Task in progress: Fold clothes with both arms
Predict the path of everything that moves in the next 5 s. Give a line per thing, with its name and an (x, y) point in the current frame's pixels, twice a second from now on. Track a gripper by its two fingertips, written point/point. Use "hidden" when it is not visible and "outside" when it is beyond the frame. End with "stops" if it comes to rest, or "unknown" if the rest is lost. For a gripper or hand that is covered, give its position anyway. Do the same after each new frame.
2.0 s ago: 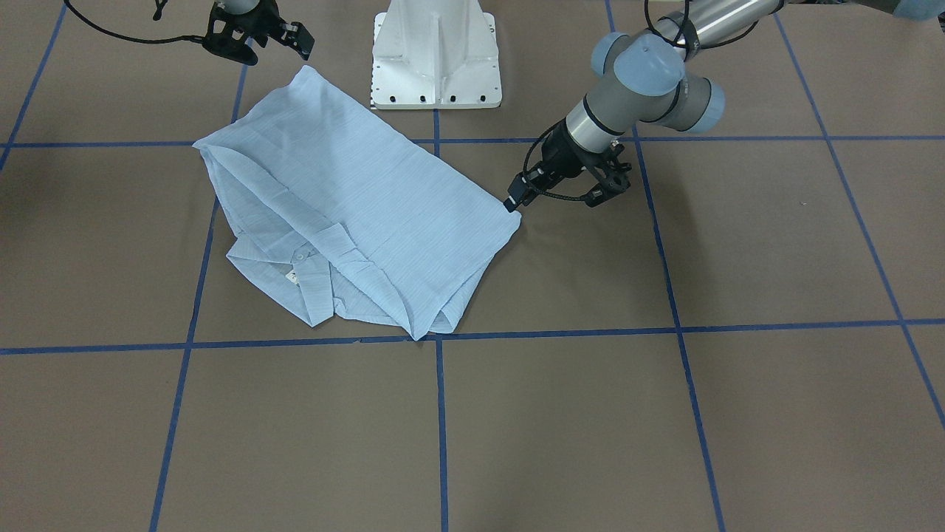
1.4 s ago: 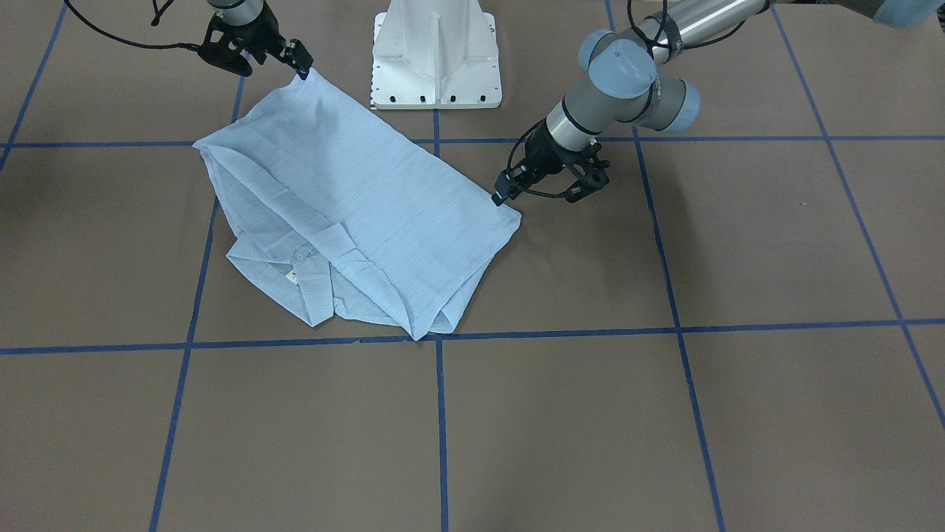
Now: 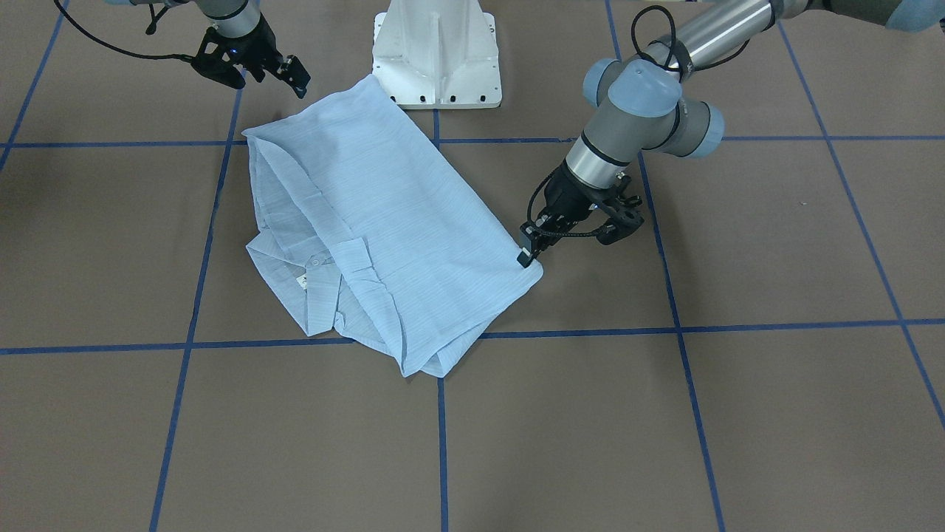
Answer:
light blue shirt: (380, 229) (398, 262) (416, 295) stops
robot's left gripper: (523, 264)/(522, 264) (528, 365)/(527, 365) (521, 419)/(520, 419) (537, 414)/(528, 416) (611, 372)/(599, 375) (628, 353)/(616, 355) stops
robot's right gripper: (302, 96)/(264, 82) (311, 111)/(274, 96) (318, 113)/(282, 99) (339, 133)/(303, 121) (388, 146)/(346, 134) (398, 150)/(350, 149) (390, 156)/(343, 162) (375, 161)/(329, 166) (342, 170)/(294, 175) (313, 170)/(263, 173) (322, 172)/(271, 175)

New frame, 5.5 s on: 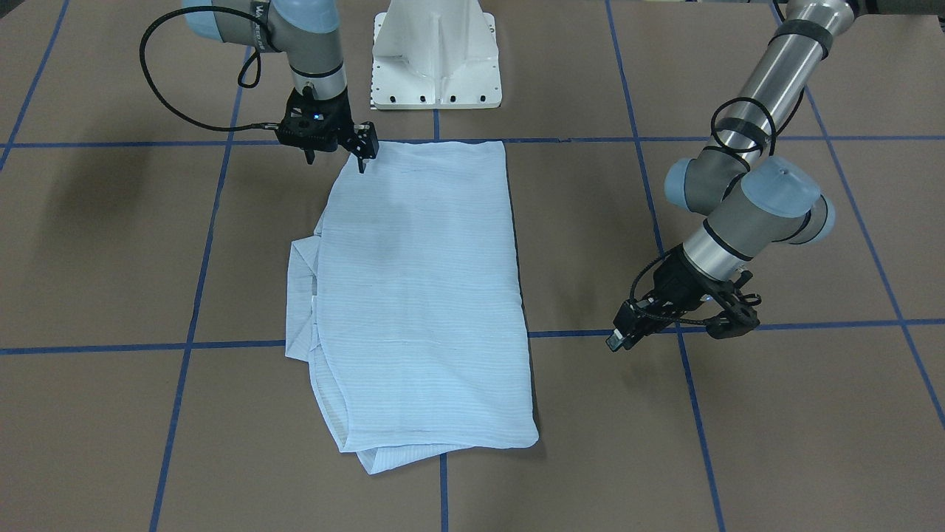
robot's left gripper: (622, 346)/(610, 348) (622, 346)/(609, 348) (622, 347)/(610, 348) (622, 346)/(610, 348) (621, 346)/(609, 348) (620, 346)/(608, 347) (620, 345)/(607, 347) (612, 302)/(603, 306) (591, 221)/(584, 225) (523, 181)/(513, 187) (497, 169)/(486, 176)
robot's right gripper: (360, 171)/(314, 163) (387, 165)/(356, 144) (393, 156)/(370, 131) (392, 159)/(370, 135) (389, 162)/(368, 139) (384, 160)/(374, 150) (382, 152)/(381, 151) stops

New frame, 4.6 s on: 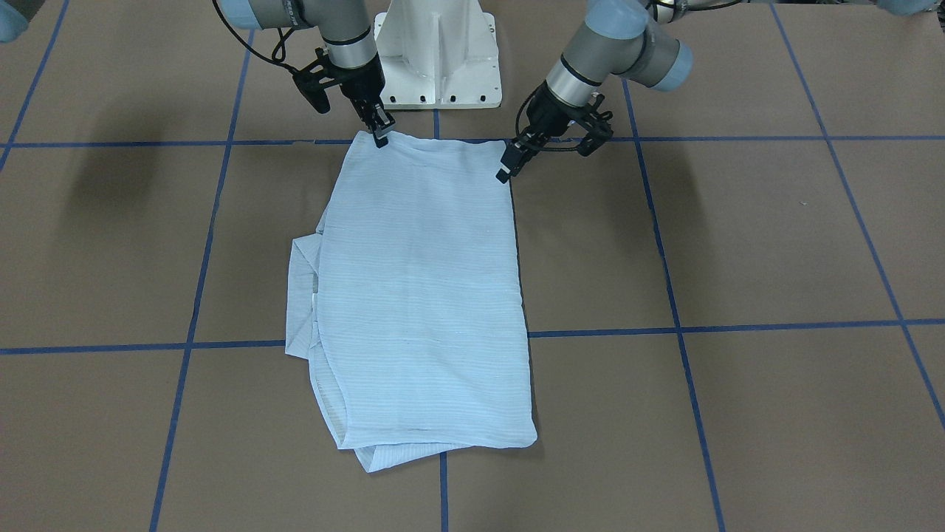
robot's left gripper: (511, 176)/(501, 182) (498, 166)/(487, 174) (506, 146)/(491, 157) (512, 142)/(496, 153) (510, 140)/(494, 151) (508, 139)/(493, 150) (505, 136)/(490, 146) (499, 140)/(491, 146) (498, 150)/(498, 150) (490, 121)/(490, 121) (488, 114)/(488, 114)
robot's right gripper: (382, 146)/(381, 146) (382, 145)/(381, 145) (382, 145)/(382, 144) (382, 144)/(382, 144) (381, 144)/(381, 144) (381, 144)/(381, 144) (381, 144)/(381, 143) (381, 143)/(381, 143) (381, 143)/(381, 143) (373, 135)/(373, 135) (362, 137)/(362, 136)

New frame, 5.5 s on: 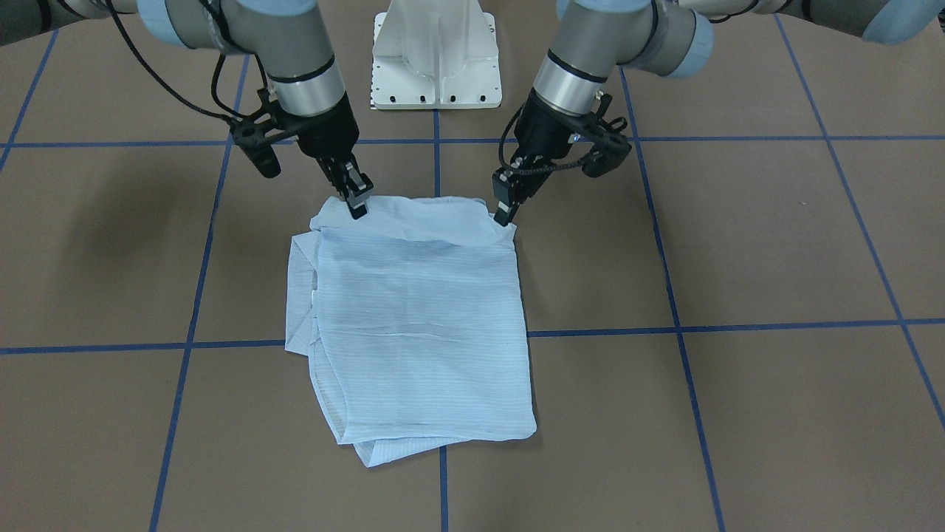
light blue shirt: (415, 324) (415, 340) (415, 355) stops
robot's left gripper: (500, 220)/(500, 220) (514, 329)/(514, 329) (518, 360)/(518, 360) (540, 400)/(530, 406) (618, 409)/(591, 422) (749, 376)/(716, 376) (876, 352)/(821, 341) (915, 311)/(860, 296) (914, 287)/(858, 272) (918, 262)/(860, 246) (930, 237)/(870, 220)
robot's right gripper: (360, 214)/(360, 214) (359, 329)/(359, 328) (360, 385)/(359, 384) (362, 413)/(356, 407) (302, 472)/(261, 445) (140, 461)/(79, 445) outside outside outside outside outside

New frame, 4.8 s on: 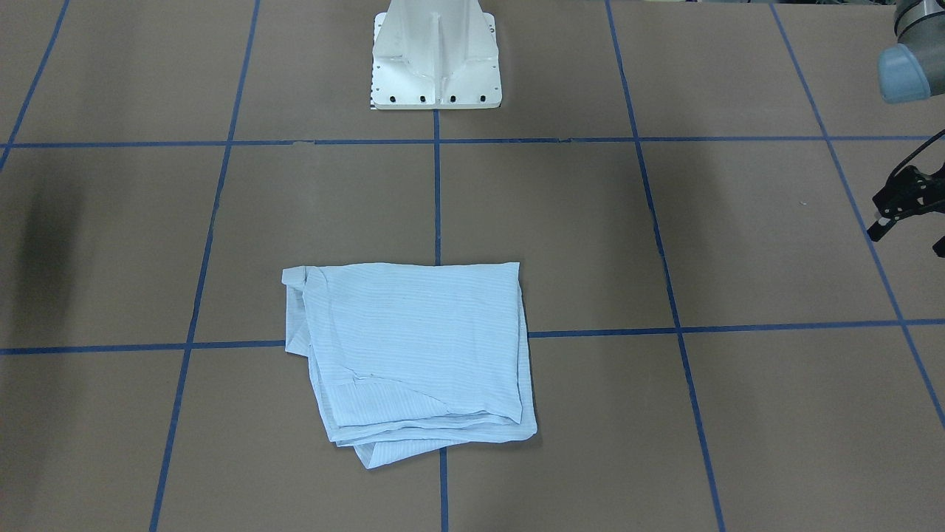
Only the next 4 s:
robot's left gripper: (932, 254)/(871, 239) (939, 228)/(880, 210) outside/(935, 213) outside outside outside stops

